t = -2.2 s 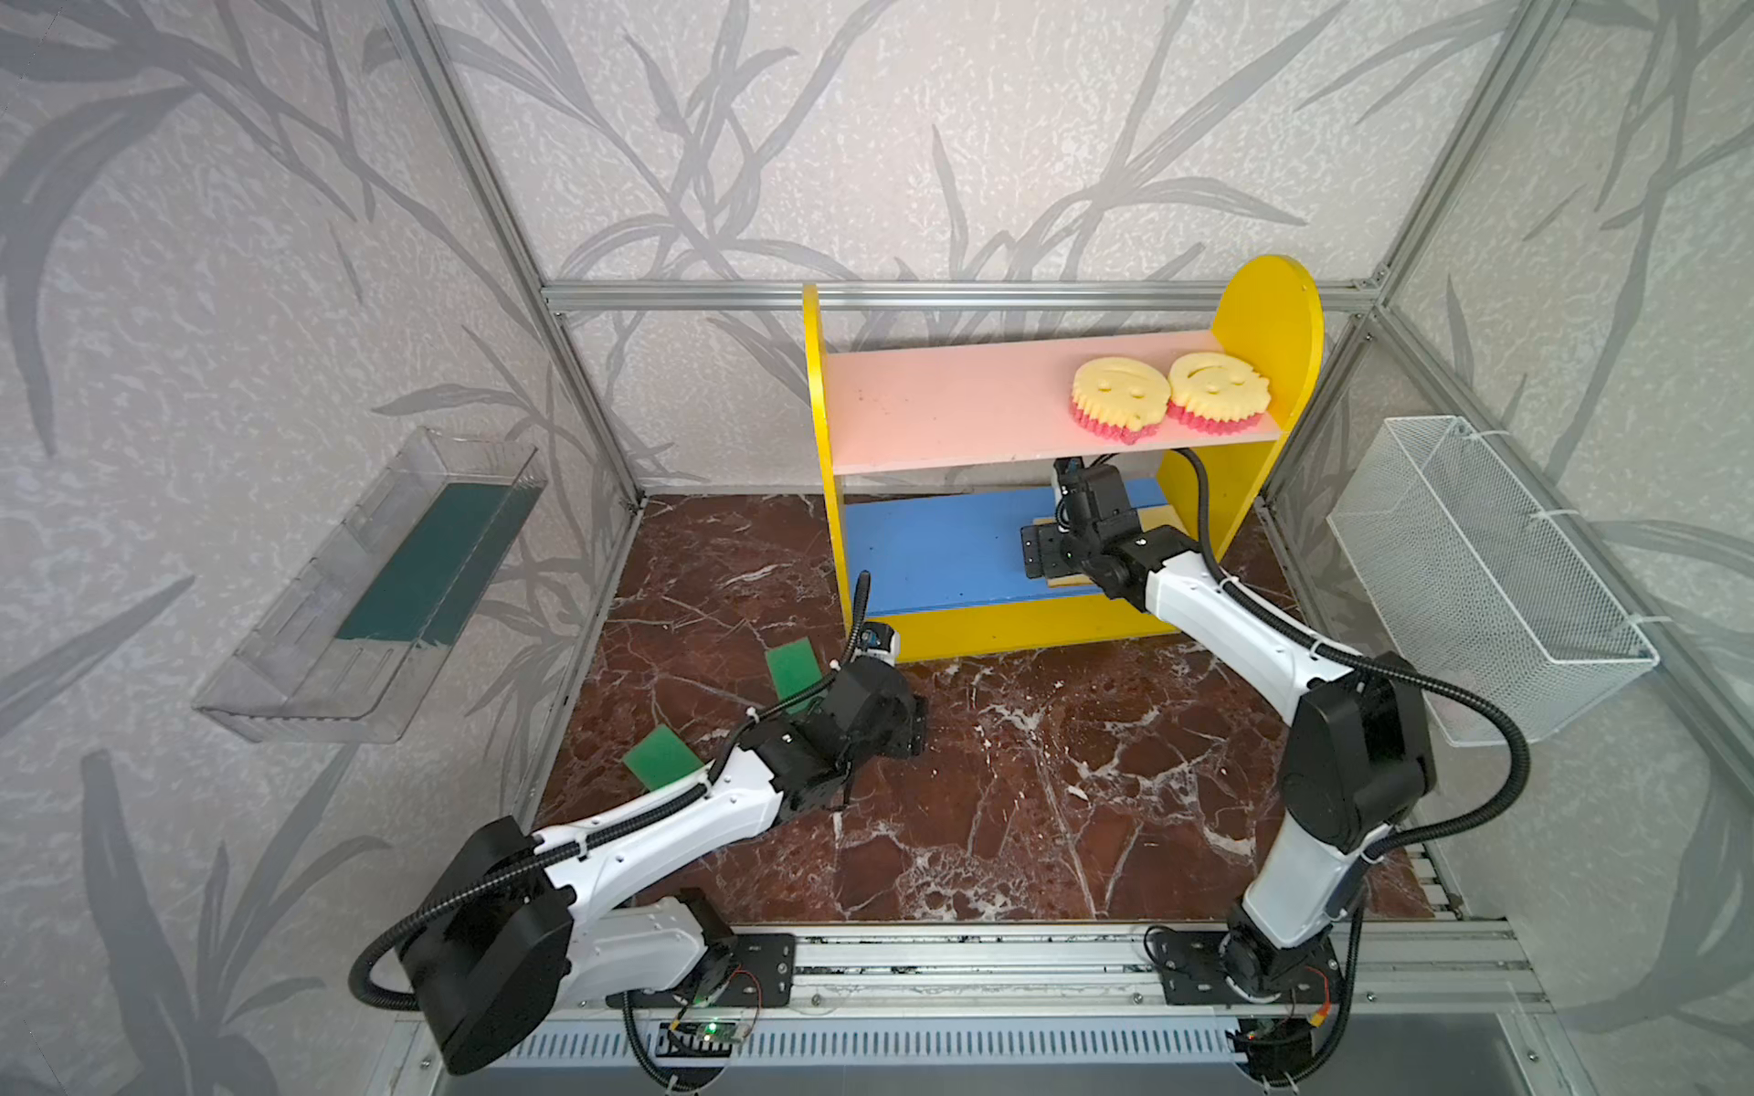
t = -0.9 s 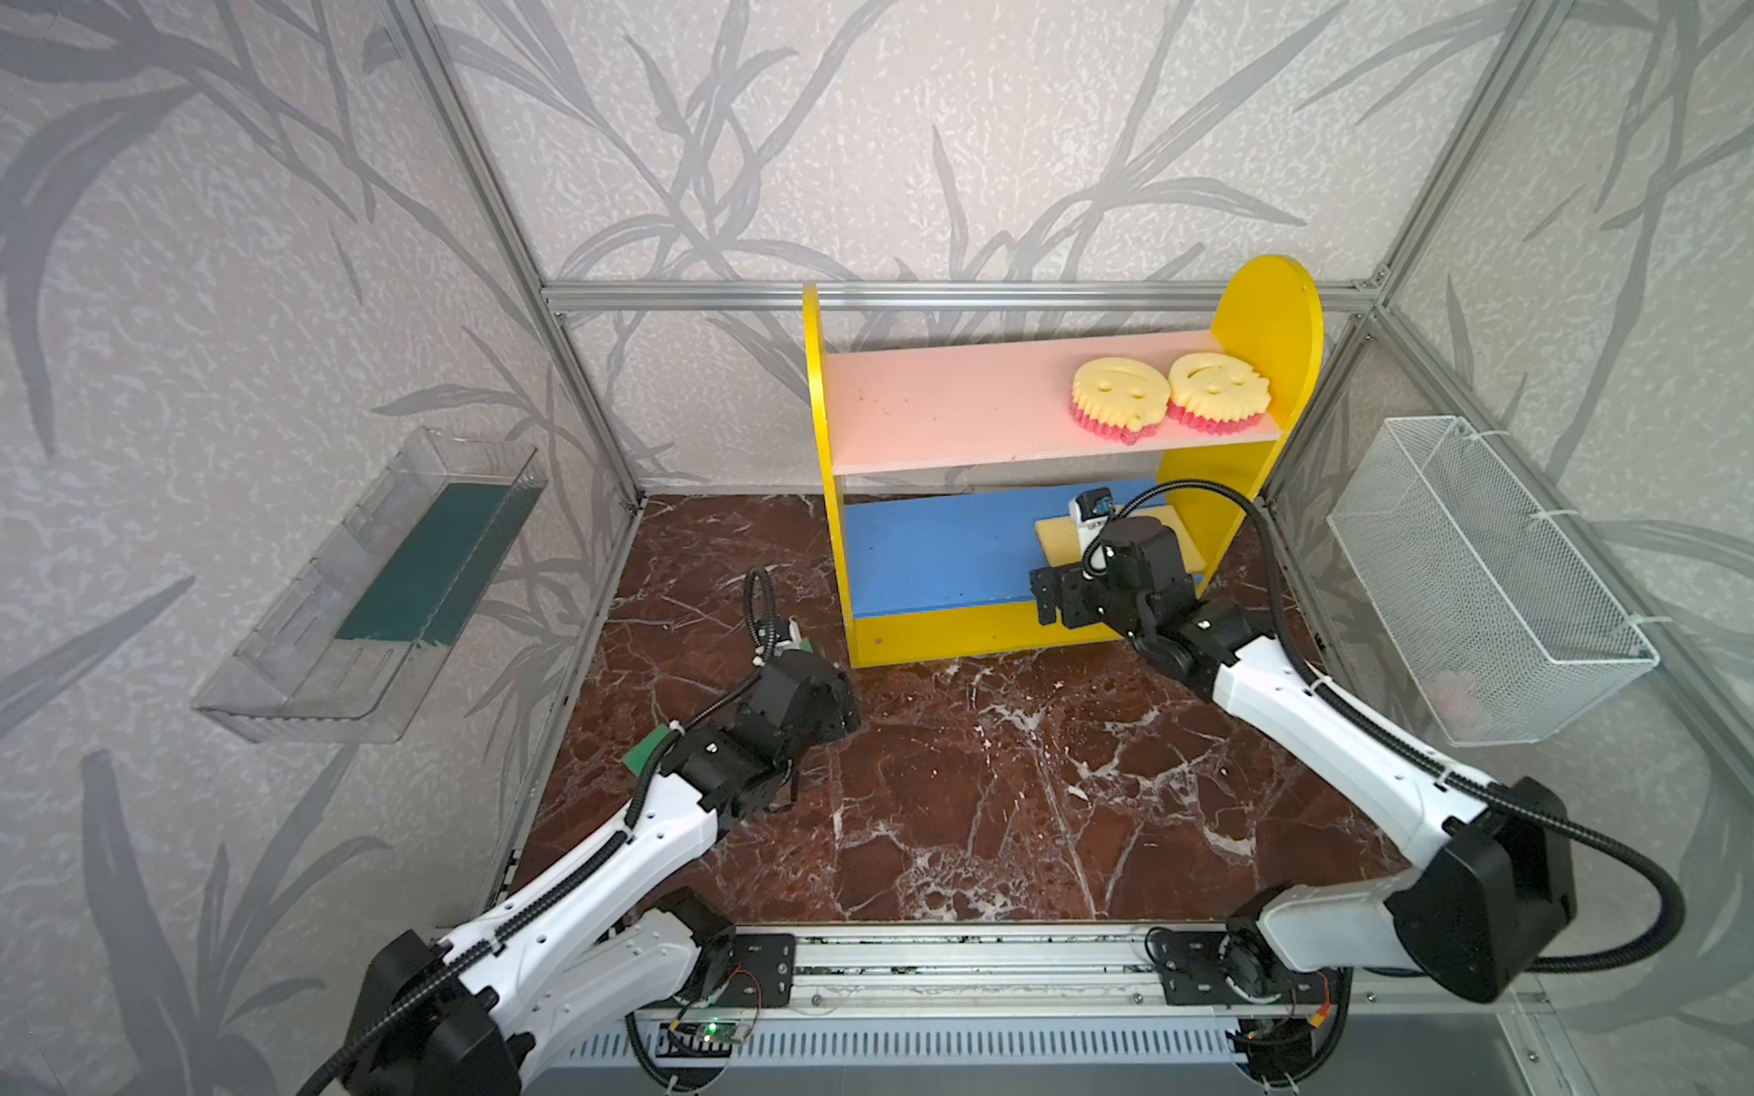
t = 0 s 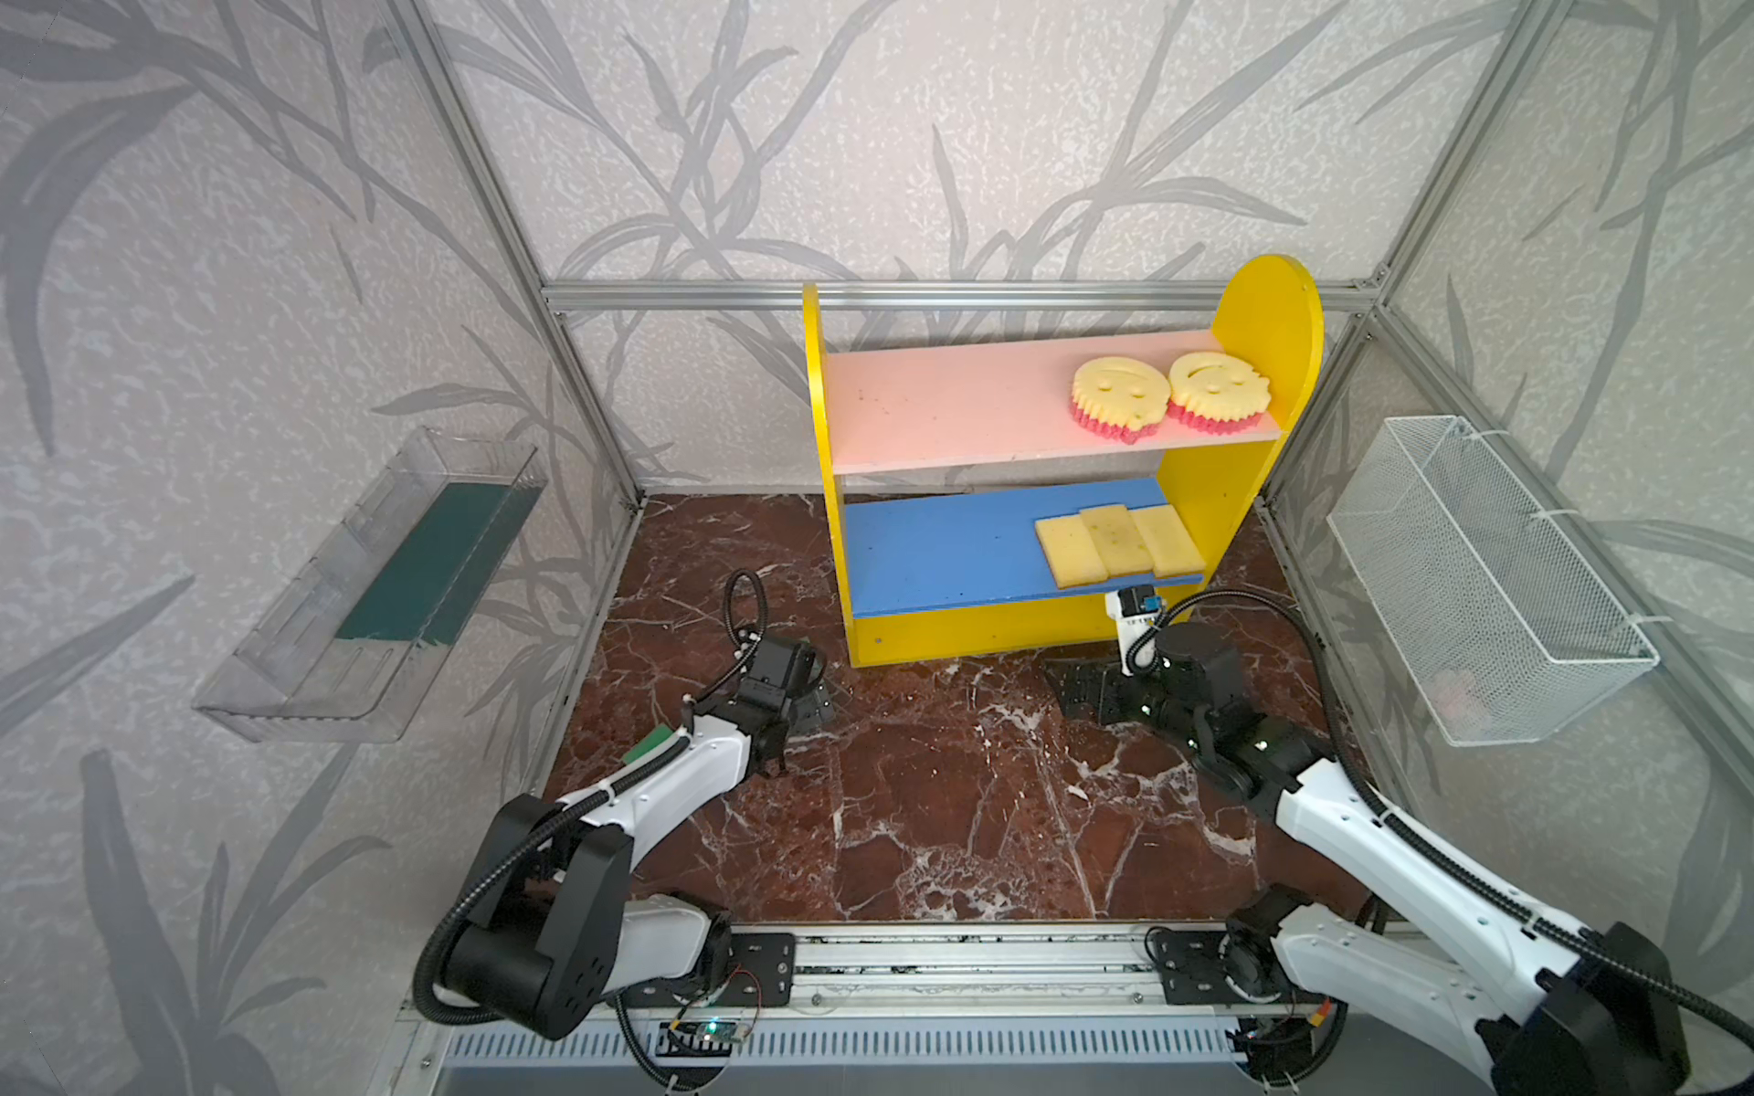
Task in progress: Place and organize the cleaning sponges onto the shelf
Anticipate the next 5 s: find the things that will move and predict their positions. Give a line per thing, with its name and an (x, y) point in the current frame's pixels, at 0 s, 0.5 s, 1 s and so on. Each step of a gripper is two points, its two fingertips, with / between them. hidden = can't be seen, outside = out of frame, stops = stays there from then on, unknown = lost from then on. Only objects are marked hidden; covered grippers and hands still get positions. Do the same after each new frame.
green and yellow sponge: hidden (803, 685) (801, 685) (834, 686) (889, 687) (945, 688) (987, 649) (1011, 622) (1014, 614) (1029, 620) (1090, 663)
robot's left gripper: (752, 716)/(813, 692) (766, 690)/(823, 667) (775, 686)/(813, 666) (789, 682)/(819, 666) (852, 697)/(877, 684) (940, 696)/(958, 686) (983, 657)/(995, 648) (1012, 628)/(1018, 618) (1016, 623)/(1020, 611) (1012, 626)/(1019, 608) (944, 659)/(984, 651)
robot's right gripper: (1044, 666)/(1102, 655) (1039, 669)/(1096, 659) (1035, 668)/(1091, 658) (1024, 671)/(1076, 659) (1028, 675)/(1071, 672) (1043, 648)/(1063, 660) (1019, 617)/(1027, 629) (1010, 587)/(1010, 594) (1006, 577)/(1004, 583) (1012, 573)/(1013, 577) (1064, 619)/(1089, 617)

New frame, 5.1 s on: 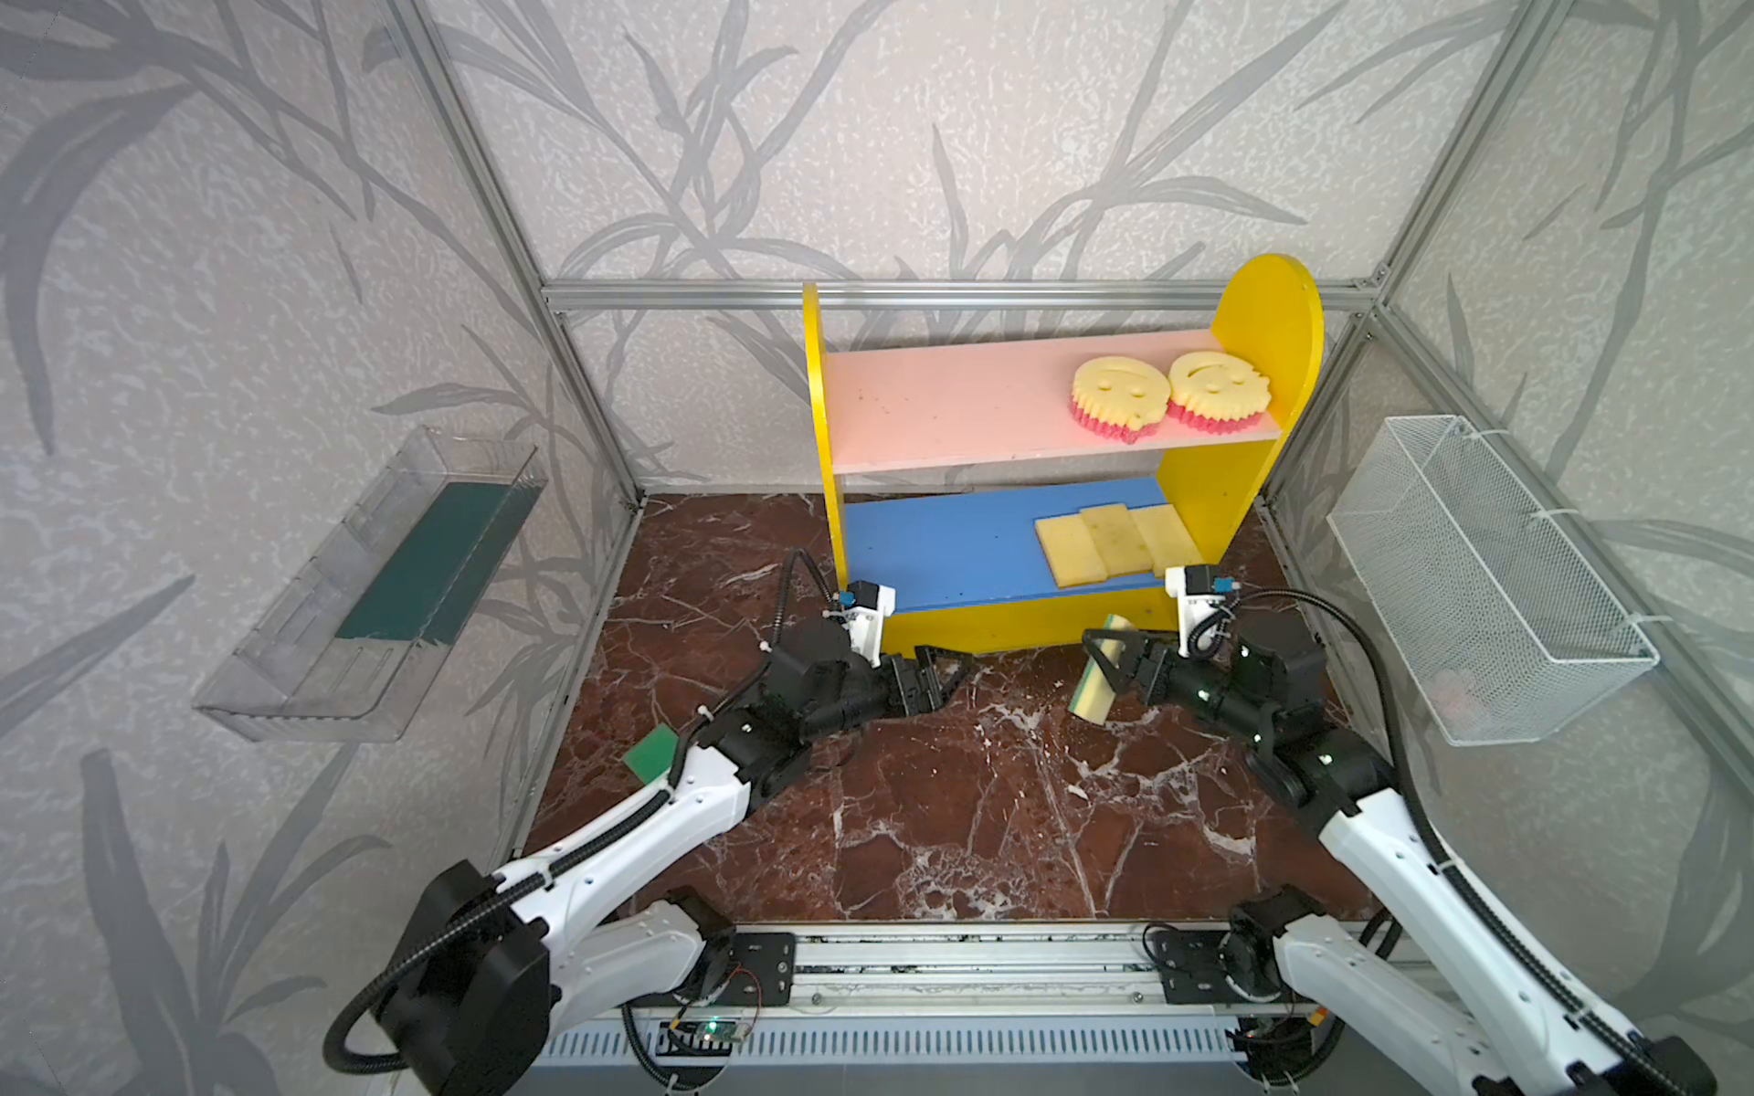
green and yellow sponge: (1102, 671) (1129, 729) (1135, 693) (1143, 674) (1132, 680) (1132, 680) (1132, 677) (1140, 680) (1138, 681) (1137, 682) hidden
robot's left gripper: (926, 665)/(971, 660) (881, 709)/(935, 707) (877, 713)/(932, 711) (871, 714)/(927, 712) (862, 721)/(918, 718) stops
robot's right gripper: (1084, 633)/(1116, 633) (1118, 678)/(1165, 687) (1127, 645)/(1178, 657) (1121, 609)/(1182, 626) (1124, 667)/(1180, 704) (1122, 675)/(1177, 711) (1124, 676)/(1182, 707) (1142, 684)/(1202, 718) (1118, 678)/(1176, 713) stops

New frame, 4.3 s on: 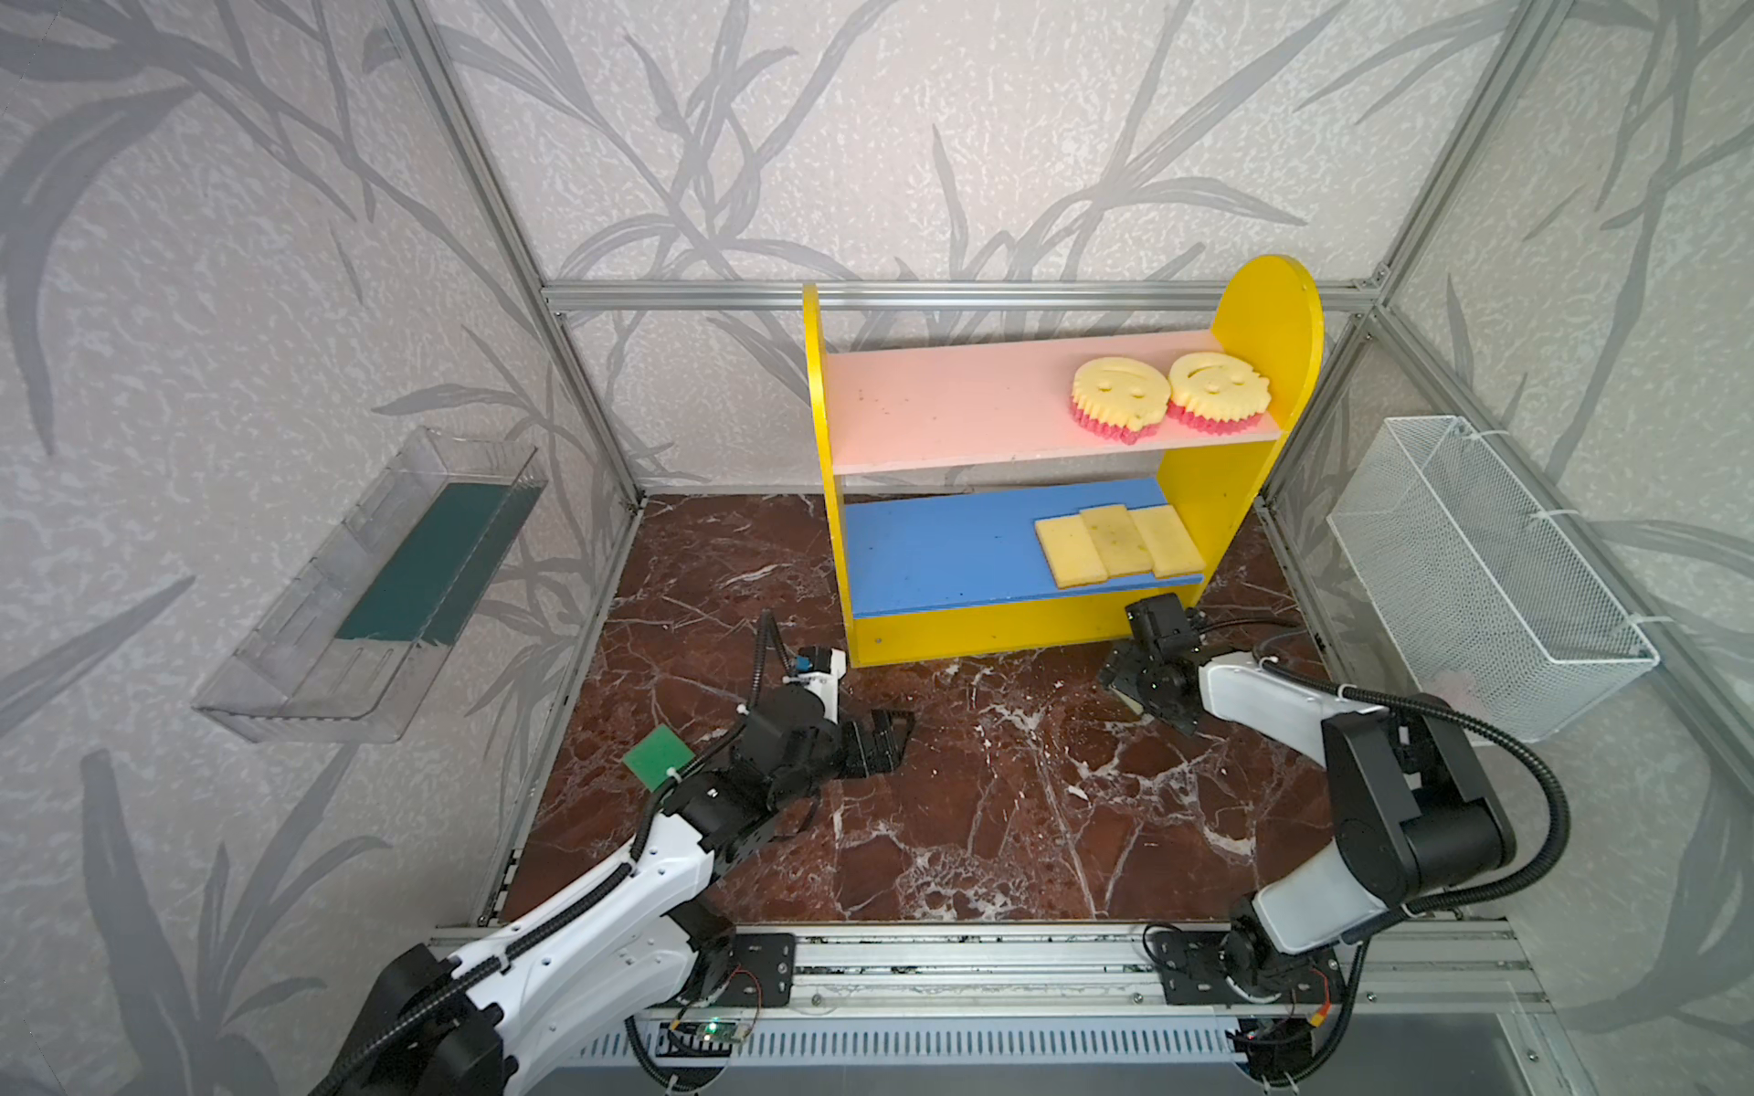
green and yellow sponge: (1137, 682) hidden hidden (1135, 671) (1126, 652) (1135, 627) stops
robot's right gripper: (1114, 673)/(1170, 708) (1108, 675)/(1166, 706) (1113, 693)/(1166, 714) (1117, 701)/(1157, 711) (1107, 681)/(1148, 687) (1115, 645)/(1159, 646) (1120, 625)/(1166, 621) (1121, 623)/(1176, 623) (1149, 694)/(1149, 694) (1118, 694)/(1118, 694) (1119, 672)/(1119, 672)

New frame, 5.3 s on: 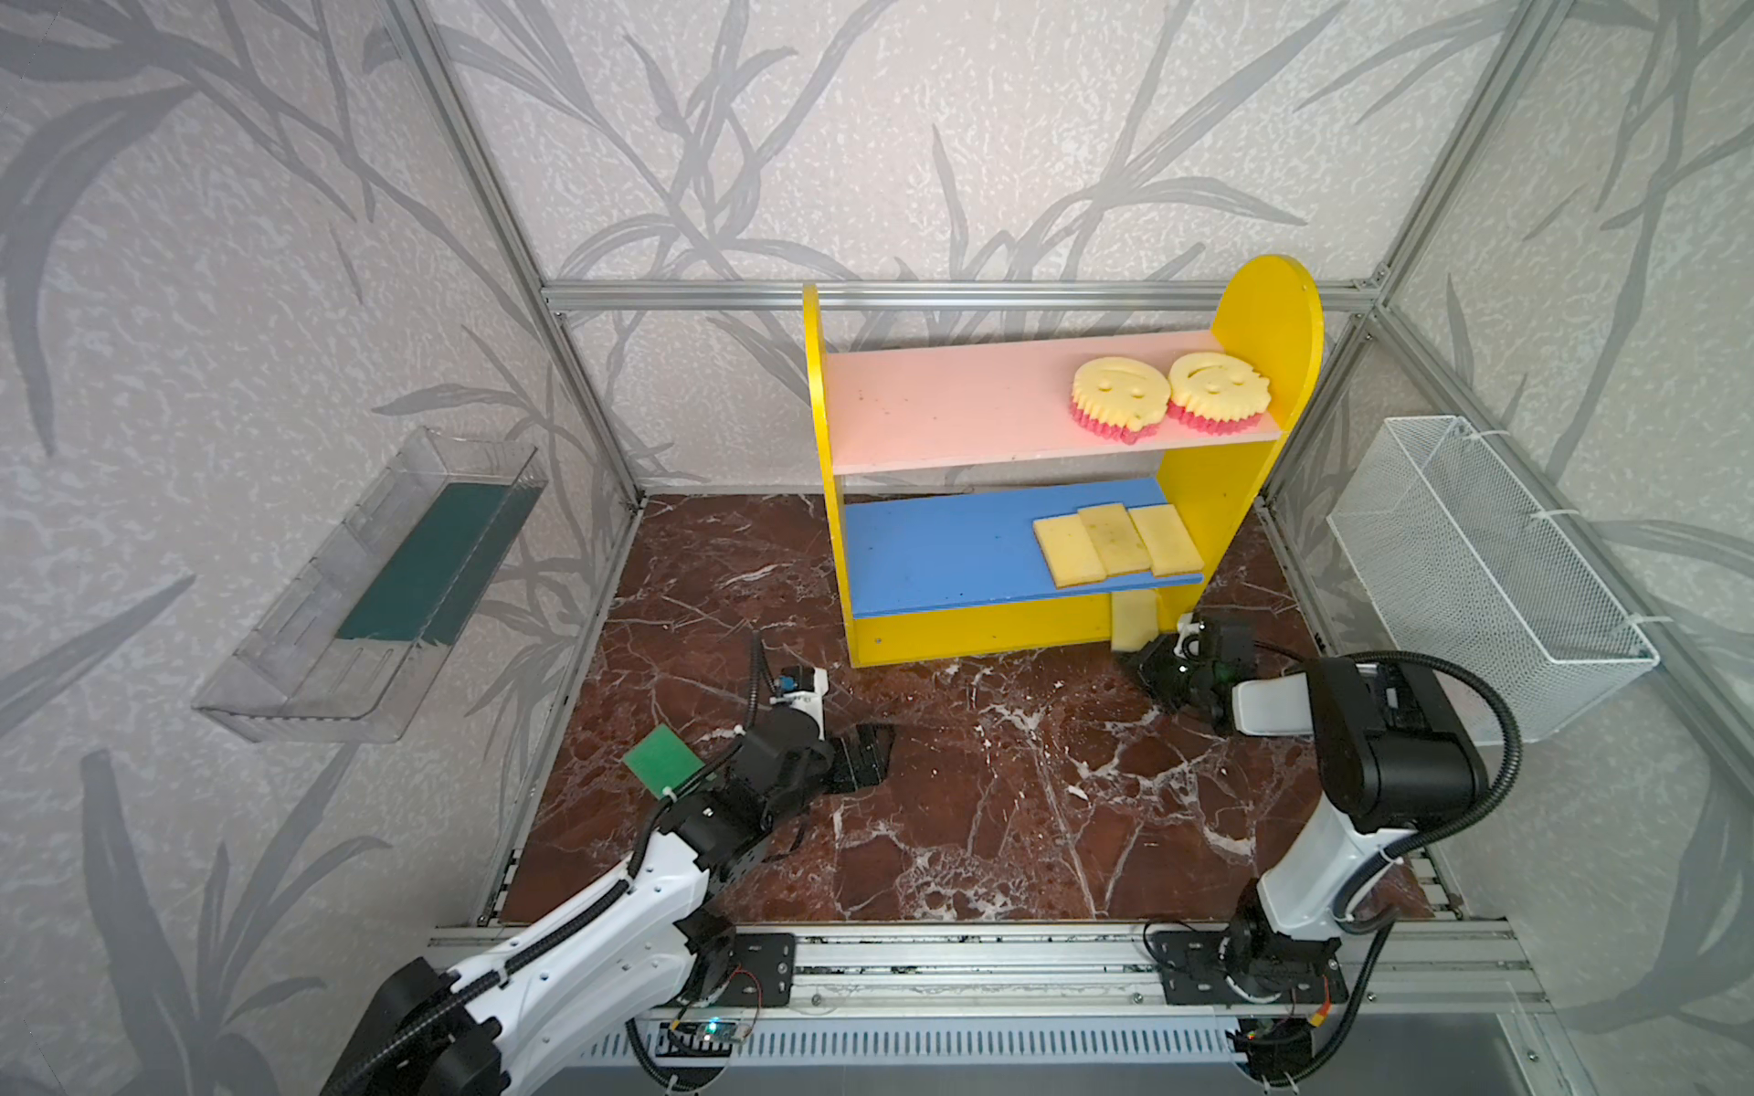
green and yellow sponge: (661, 762) (661, 762) (661, 762) (661, 762) (661, 762) hidden hidden (677, 781) (707, 766) hidden hidden
robot's left gripper: (837, 737)/(894, 731) (836, 739)/(893, 732) (834, 737)/(891, 729) (832, 737)/(889, 727) (795, 732)/(853, 709) (707, 757)/(764, 713) (656, 775)/(715, 723) (663, 785)/(713, 737) (684, 767)/(713, 740) (773, 731)/(803, 712) (786, 721)/(849, 695)
robot's right gripper: (1120, 660)/(1120, 660) (1139, 652)/(1139, 652) (1142, 643)/(1142, 643) (1149, 638)/(1149, 638) (1148, 643)/(1148, 643) (1114, 649)/(1132, 678) (1097, 640)/(1114, 676) (1093, 640)/(1108, 678) (1091, 644)/(1106, 684) (1081, 657)/(1100, 695) (1111, 681)/(1145, 710)

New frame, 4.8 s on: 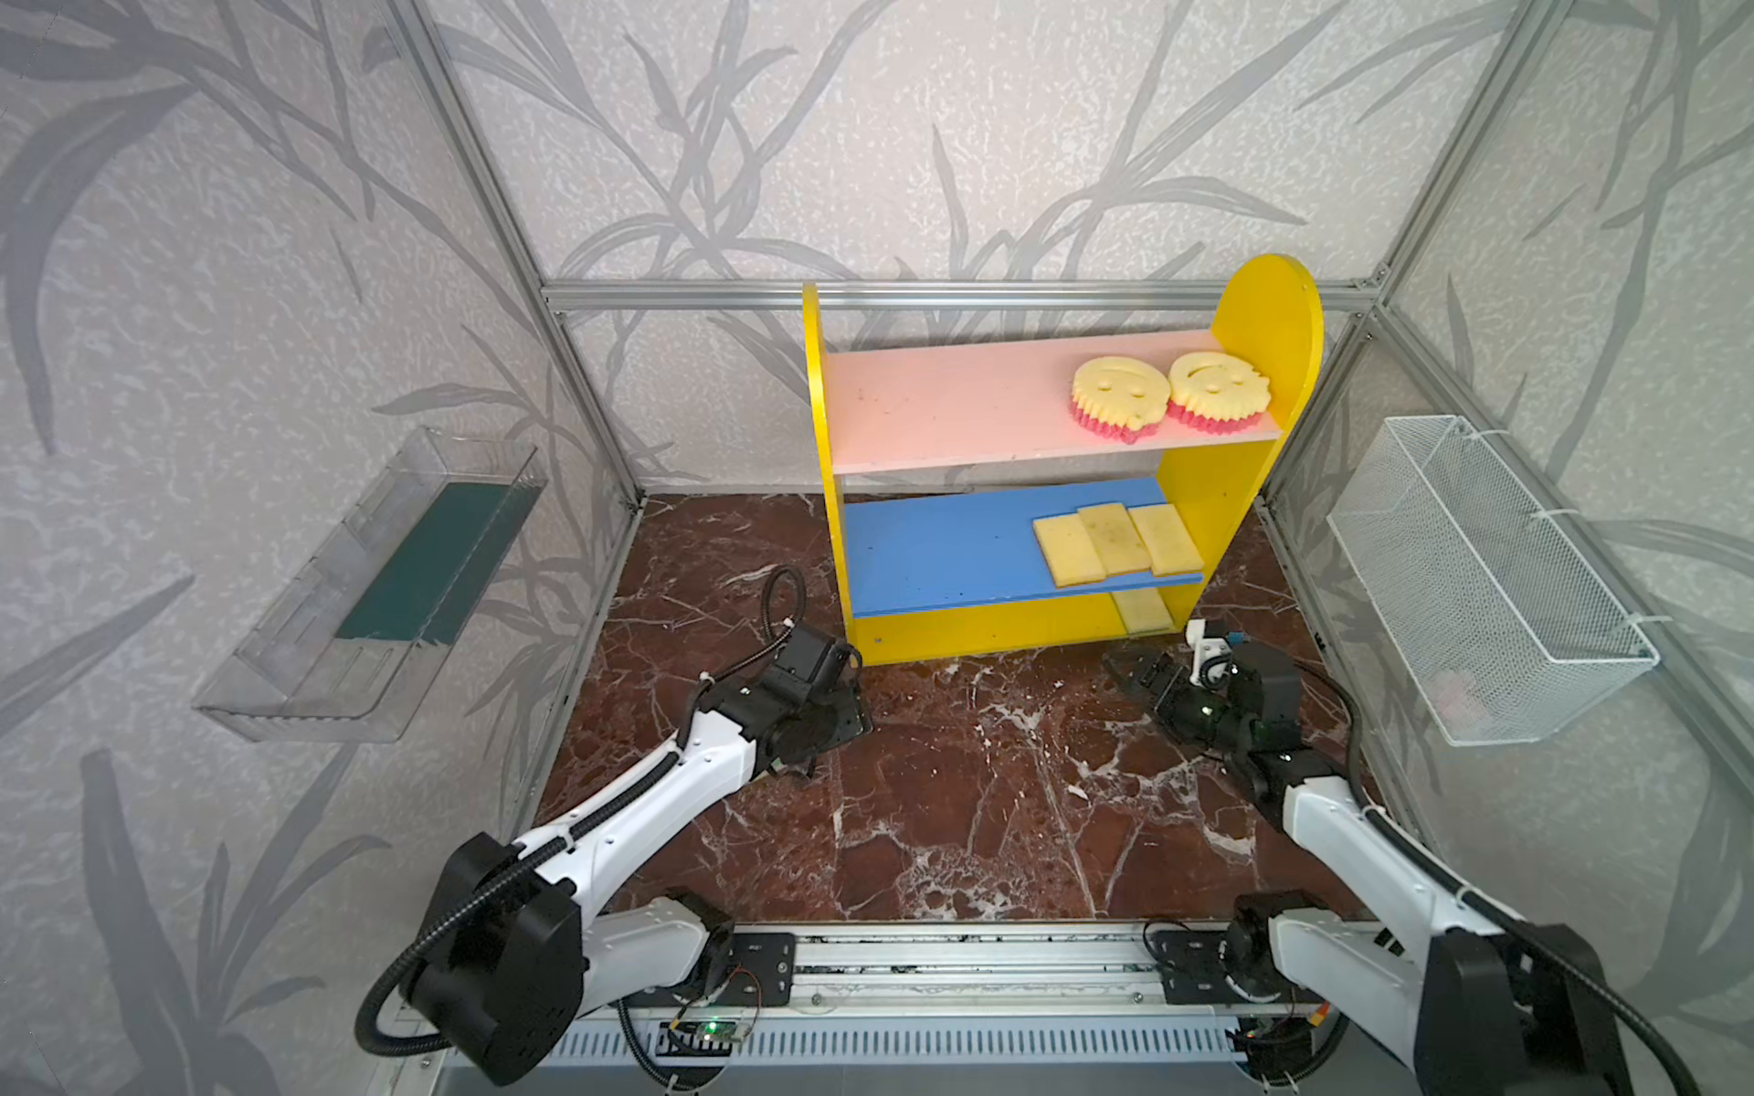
green and yellow sponge: hidden hidden (759, 751) (759, 751) (805, 733) (918, 740) (976, 717) (1018, 685) (1060, 653) stops
robot's left gripper: (822, 733)/(865, 713) (720, 742)/(785, 707) (718, 758)/(781, 724) (731, 756)/(781, 730) (772, 738)/(806, 721) (892, 746)/(929, 741) (1024, 697)/(1057, 692) (1067, 641)/(1085, 628) (1065, 661)/(1081, 649) (1055, 674)/(1075, 664) (1051, 675)/(1072, 664)
robot's right gripper: (1103, 659)/(1131, 690) (1107, 691)/(1144, 719) (1096, 697)/(1131, 720) (1093, 696)/(1128, 720) (1097, 692)/(1131, 715) (1120, 698)/(1155, 727) (1174, 691)/(1199, 735) (1152, 671)/(1167, 702) (1105, 607)/(1130, 617) (1078, 621)/(1106, 626) (1063, 626)/(1081, 629)

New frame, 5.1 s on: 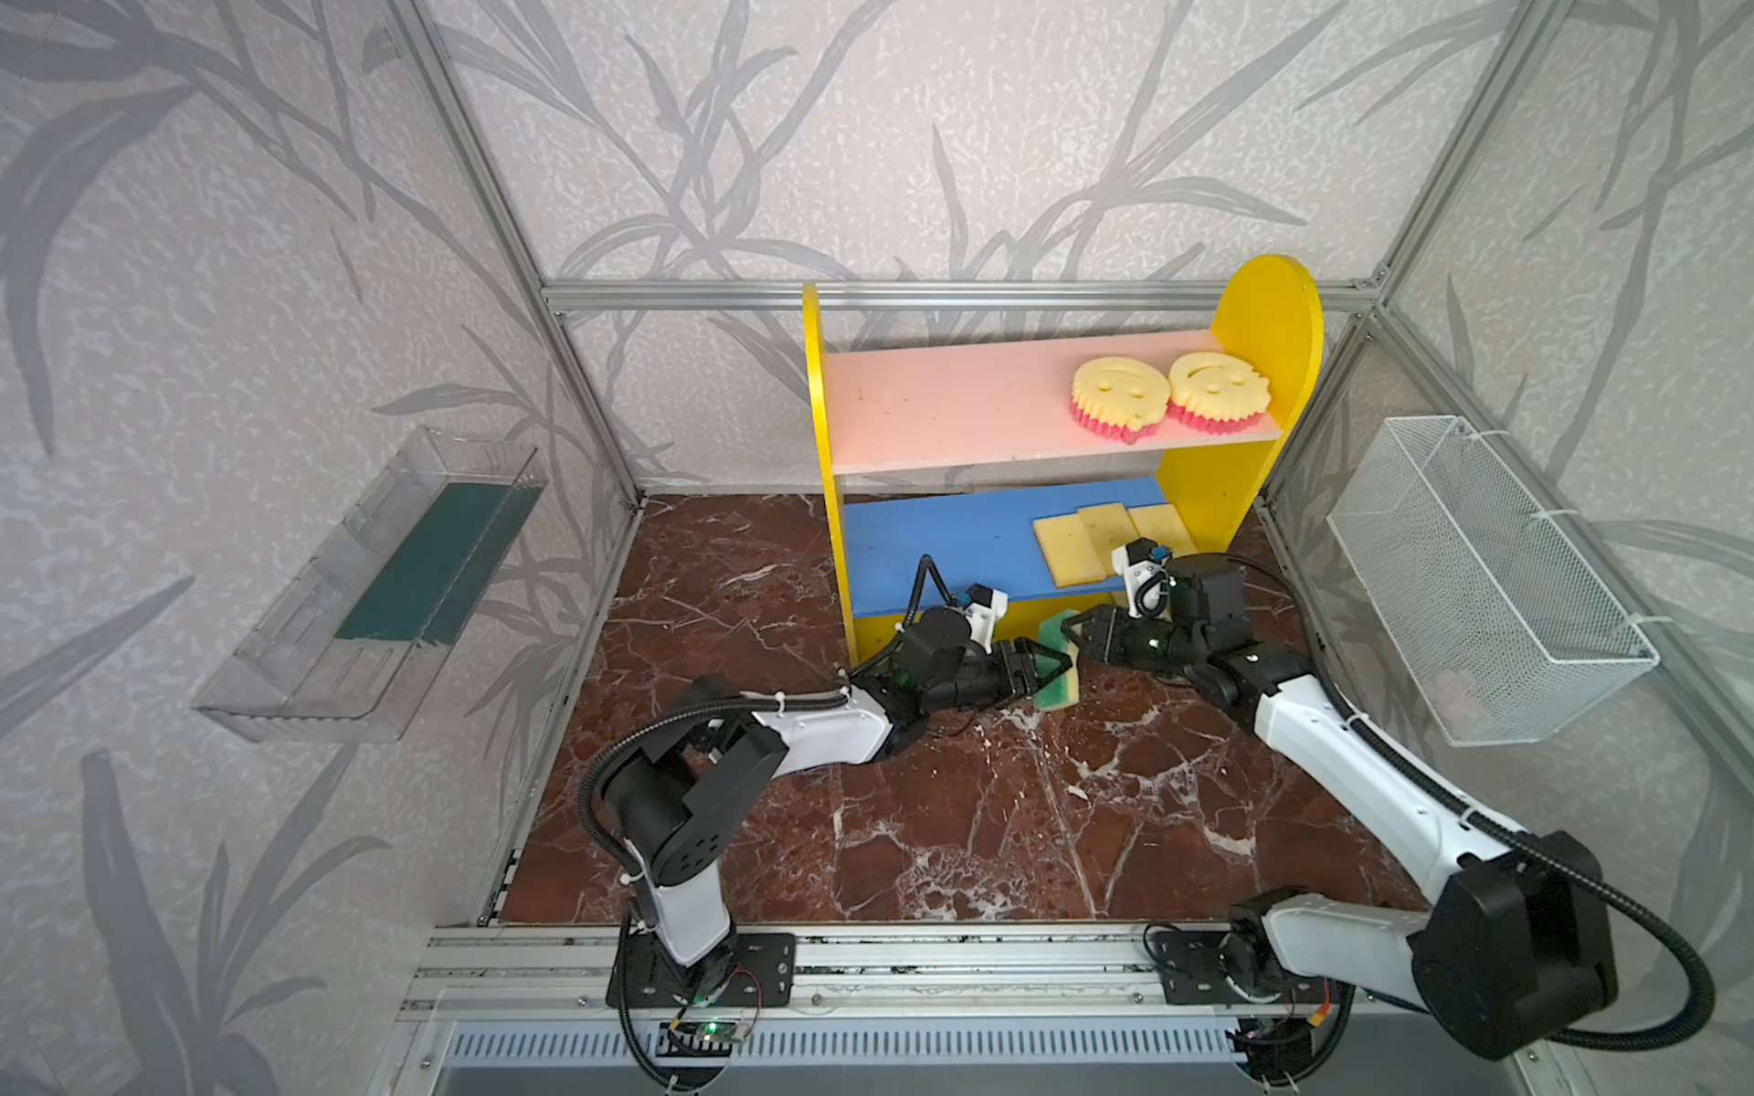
green and yellow sponge: (1058, 663) (1069, 660) (1104, 710) (1094, 765) (1058, 775) (1057, 774) (1054, 767) (1052, 762) (1050, 762) (1050, 762) (1063, 718)
robot's left gripper: (1049, 676)/(1072, 664) (1037, 678)/(1078, 662) (955, 711)/(1007, 703) (915, 742)/(970, 736) (895, 733)/(949, 726) (888, 738)/(943, 732) (887, 748)/(944, 743) (897, 744)/(953, 739) (897, 743)/(953, 738) (895, 734)/(951, 729) (886, 729)/(941, 723)
robot's right gripper: (1063, 626)/(1078, 629) (1077, 625)/(1078, 625) (1130, 666)/(1133, 666) (1073, 725)/(1080, 723) (990, 730)/(1039, 718) (1004, 743)/(1061, 718) (1034, 783)/(1092, 758) (1036, 799)/(1094, 775) (1039, 804)/(1094, 783) (1047, 802)/(1088, 787) (1055, 765)/(1092, 755)

